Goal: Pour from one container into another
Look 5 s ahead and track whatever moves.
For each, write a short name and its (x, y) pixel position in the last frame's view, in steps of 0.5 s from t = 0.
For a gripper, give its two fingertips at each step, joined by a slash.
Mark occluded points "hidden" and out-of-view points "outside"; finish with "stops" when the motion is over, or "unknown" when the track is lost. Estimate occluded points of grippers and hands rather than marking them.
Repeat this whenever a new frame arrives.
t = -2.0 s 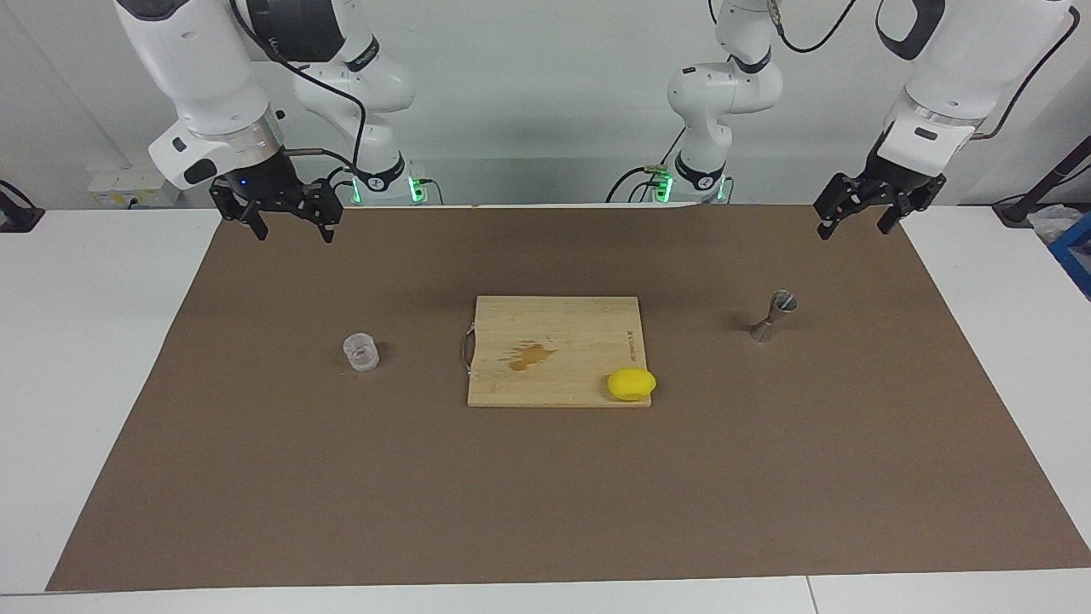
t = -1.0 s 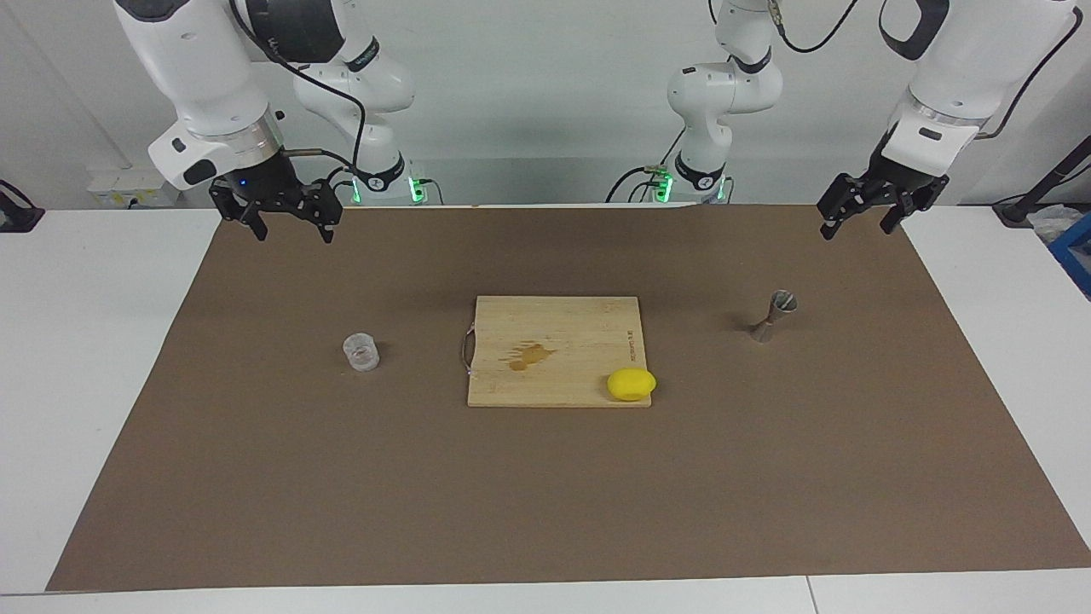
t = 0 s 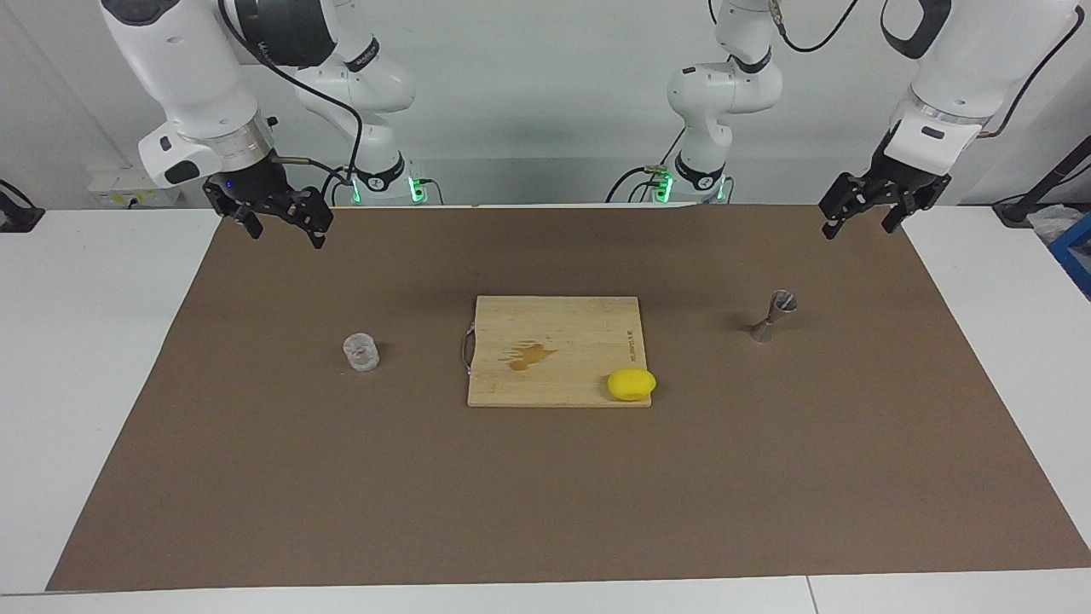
robot's left gripper: (837, 233)/(891, 226) (850, 235)/(902, 227) (837, 239)/(889, 231) (836, 237)/(887, 230) (837, 237)/(889, 230) (824, 245)/(872, 254) (814, 251)/(854, 281) (810, 259)/(841, 302) (799, 273)/(820, 320) (797, 266)/(814, 311) (806, 274)/(824, 316)
robot's right gripper: (270, 234)/(321, 251) (298, 252)/(322, 286) (321, 296)/(319, 340) (344, 322)/(334, 366) (340, 324)/(331, 365) (358, 332)/(350, 371) (370, 332)/(364, 371) (374, 332)/(368, 370) (378, 341)/(375, 364) stops

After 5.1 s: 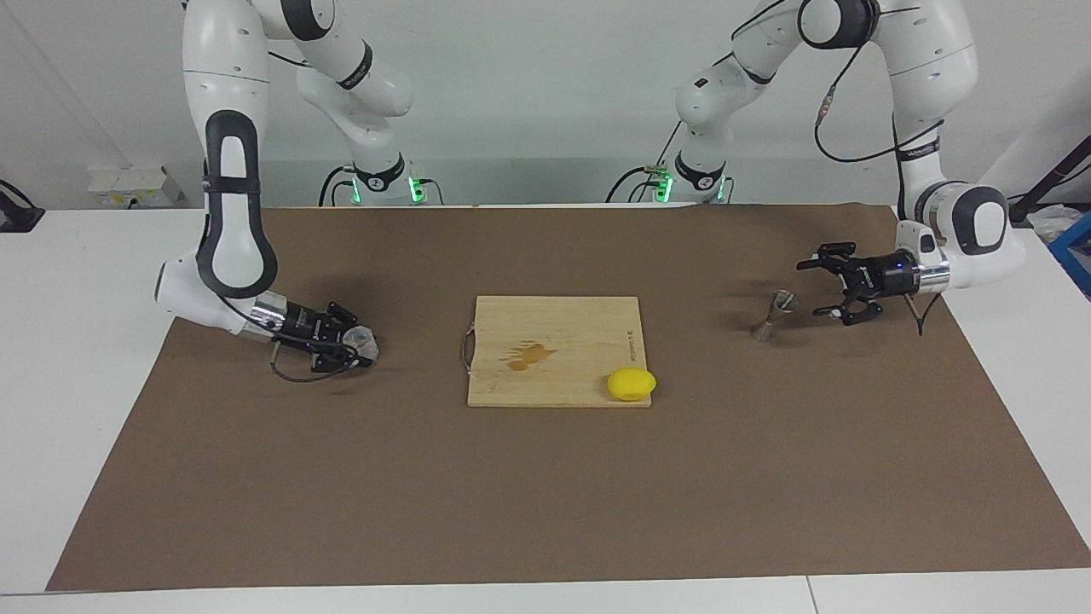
metal jigger: (774, 316) (774, 316) (774, 316) (774, 316) (774, 316) (774, 316) (774, 316) (774, 316) (771, 316) (765, 317) (750, 317)
robot's left gripper: (806, 277)/(826, 319) (786, 285)/(803, 326) (767, 284)/(780, 324) (767, 280)/(780, 320) (769, 282)/(781, 319) (768, 285)/(780, 317) (772, 289)/(783, 319) (773, 294)/(782, 315) (773, 294)/(782, 316) (767, 294)/(776, 316) (752, 294)/(759, 316)

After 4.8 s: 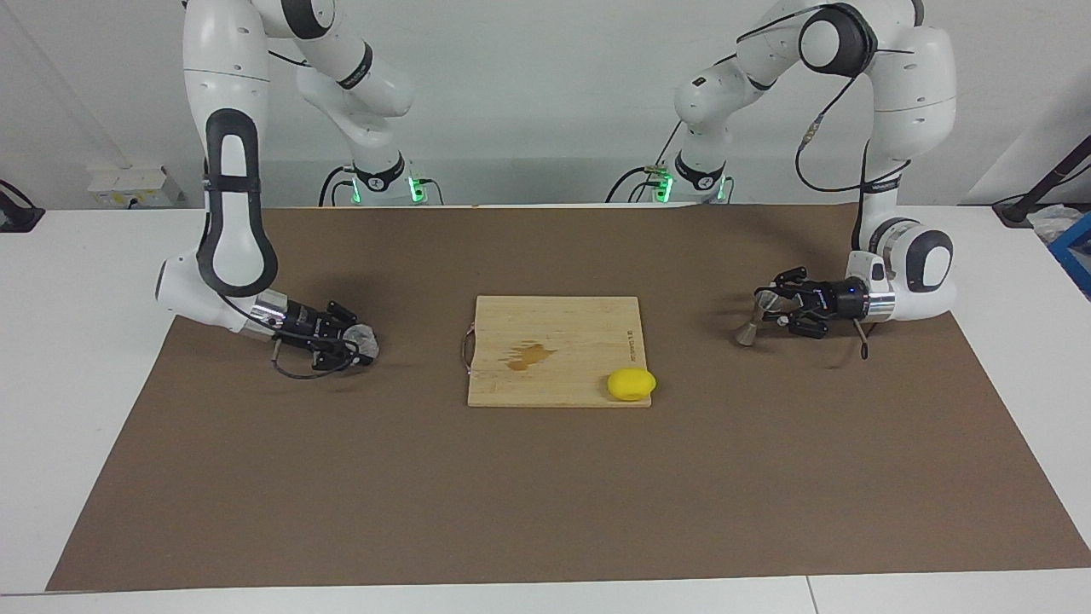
small clear cup: (360, 345) (360, 345) (360, 345) (360, 345) (360, 345) (360, 345) (360, 345) (360, 345) (364, 341) (380, 332) (390, 326)
metal jigger: (755, 317) (741, 317) (688, 309) (625, 306) (566, 304) (534, 305) (521, 323) stops
robot's left gripper: (759, 295)/(767, 317) (735, 292)/(741, 315) (690, 285)/(696, 308) (626, 282)/(632, 304) (561, 282)/(567, 306) (520, 283)/(527, 306) (512, 302)/(520, 324) (510, 305)/(519, 326) (511, 306)/(519, 327) (513, 301)/(528, 335) (518, 301)/(535, 340)
robot's right gripper: (375, 341)/(372, 361) (375, 341)/(373, 361) (375, 341)/(373, 361) (375, 341)/(373, 361) (375, 341)/(373, 361) (375, 341)/(373, 361) (375, 340)/(373, 361) (375, 340)/(373, 360) (376, 340)/(373, 360) (393, 330)/(391, 351) (409, 323)/(406, 345)

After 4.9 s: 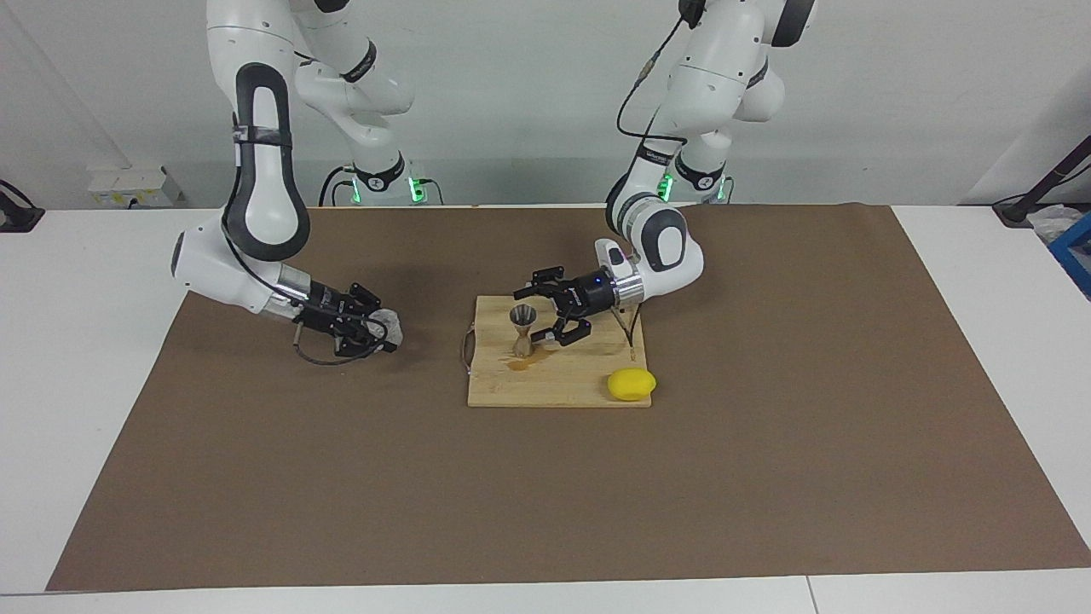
small clear cup: (385, 327) (412, 319) (439, 310) (467, 308) (486, 308) stops
robot's left gripper: (517, 301)/(534, 339) (526, 305)/(544, 343) (546, 309)/(566, 347) (580, 305)/(601, 342) (629, 305)/(650, 340) (699, 296)/(720, 329) (744, 288)/(762, 320) (793, 270)/(809, 302) (833, 256)/(848, 290) (837, 247)/(859, 285) (833, 234)/(865, 274)
robot's right gripper: (406, 323)/(403, 345) (427, 317)/(425, 339) (448, 310)/(447, 333) (469, 309)/(470, 332) (486, 310)/(491, 332) (482, 309)/(489, 330) (484, 308)/(492, 329) stops

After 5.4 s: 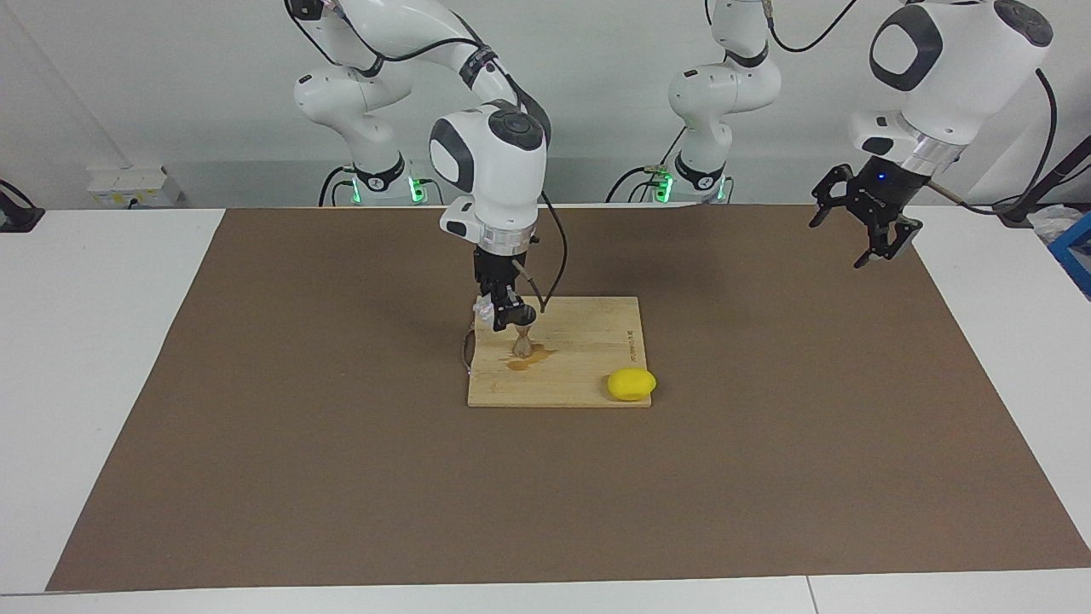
small clear cup: (493, 310) (491, 310) (496, 310) (495, 313) (485, 318) (437, 330) (389, 337) (370, 345) stops
robot's left gripper: (818, 227)/(860, 264) (807, 216)/(864, 234) (813, 210)/(871, 221) (847, 209)/(904, 215) (843, 211)/(900, 216) (837, 229)/(894, 232) (826, 270)/(882, 272) (836, 275)/(892, 275) (829, 273)/(882, 270) (828, 262)/(881, 259) (828, 253)/(881, 250)
robot's right gripper: (488, 309)/(499, 328) (486, 310)/(497, 329) (489, 310)/(500, 330) (497, 309)/(505, 329) (486, 316)/(490, 338) (439, 331)/(442, 354) (401, 333)/(402, 355) (381, 343)/(383, 363) (367, 334)/(369, 370) (371, 299)/(385, 330) (368, 285)/(402, 308)

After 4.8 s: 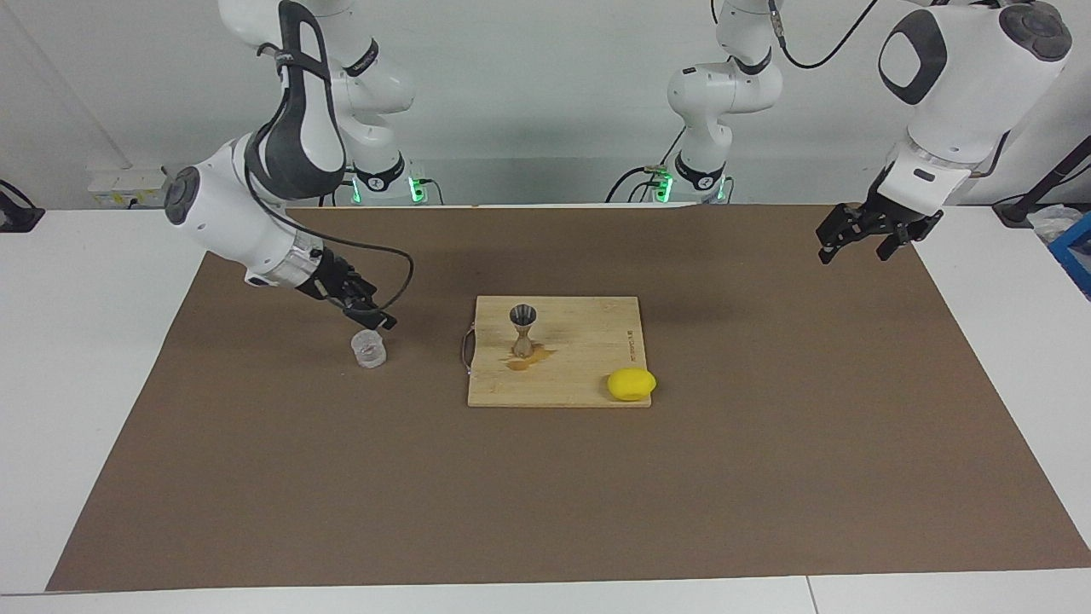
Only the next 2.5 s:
robot's right gripper: (377, 288)/(404, 313) (327, 278)/(375, 292) (269, 264)/(326, 271) (260, 232)/(319, 238) (271, 235)/(331, 239) (272, 237)/(332, 240)

